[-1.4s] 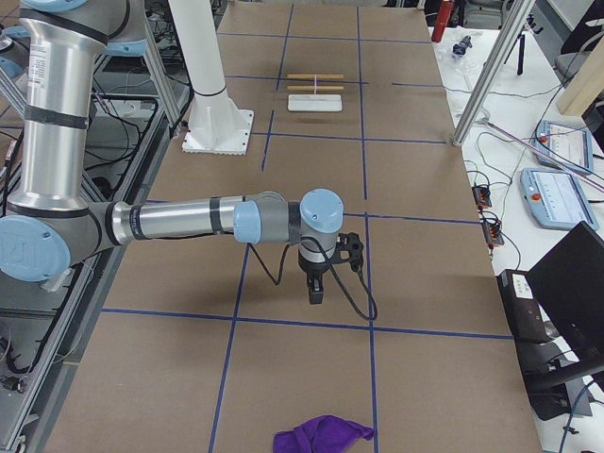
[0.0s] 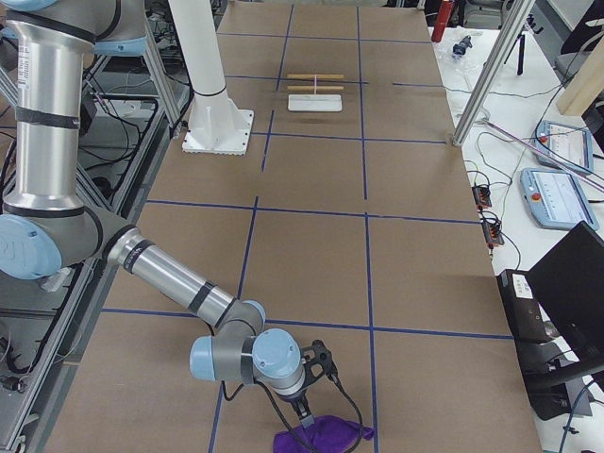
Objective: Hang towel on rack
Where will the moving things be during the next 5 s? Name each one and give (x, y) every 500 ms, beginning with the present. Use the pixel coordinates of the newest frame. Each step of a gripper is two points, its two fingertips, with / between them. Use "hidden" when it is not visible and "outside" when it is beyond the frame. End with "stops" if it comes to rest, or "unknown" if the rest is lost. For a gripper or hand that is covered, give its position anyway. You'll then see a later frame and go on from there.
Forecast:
purple towel: (319, 438) (319, 438) (319, 438) (319, 438) (319, 438) (320, 437) (320, 436) (328, 404) (347, 316) (367, 229) (360, 177)
left gripper: (308, 427)/(311, 422) (308, 445)/(311, 440) (307, 451)/(311, 449) (307, 451)/(311, 451) (311, 449)/(315, 447) (319, 437)/(323, 435) (328, 425)/(332, 423) (339, 382)/(343, 380) (357, 286)/(360, 283) (374, 190)/(377, 187) (357, 135)/(360, 132)

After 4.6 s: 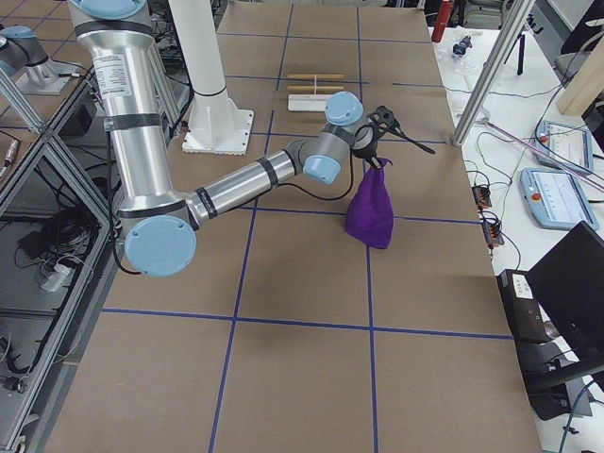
purple towel: (371, 210) (356, 169) (340, 141) (334, 129) (328, 117) (326, 110) (326, 106) (326, 107) (328, 105) (329, 101) (331, 98)
left gripper: (377, 168)/(380, 165) (352, 128)/(355, 125) (333, 102)/(335, 100) (329, 90)/(332, 87) (327, 78)/(329, 76) (327, 70)/(330, 68) (328, 65)/(331, 63) (328, 68)/(332, 65) (334, 95)/(338, 91) (340, 129)/(345, 123) (346, 166)/(351, 159)
right gripper: outside (360, 28)/(363, 27) (355, 54)/(362, 54) (347, 67)/(354, 68) (339, 79)/(345, 81) (336, 82)/(341, 84) (335, 79)/(339, 81) (334, 77)/(338, 79) (334, 71)/(338, 73) (333, 65)/(337, 65) (333, 60)/(337, 60)

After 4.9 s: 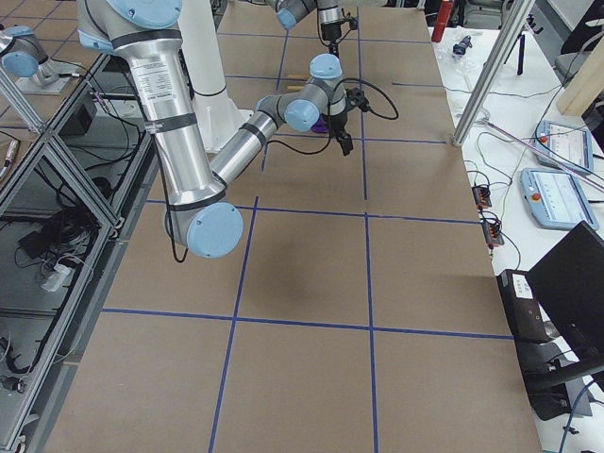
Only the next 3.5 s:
left gripper: (345, 156)/(351, 149) (346, 206)/(353, 200) (347, 256)/(355, 250) (346, 302)/(355, 296) (339, 318)/(345, 312) (331, 334)/(334, 328) (329, 341)/(330, 335) (331, 339)/(332, 333)

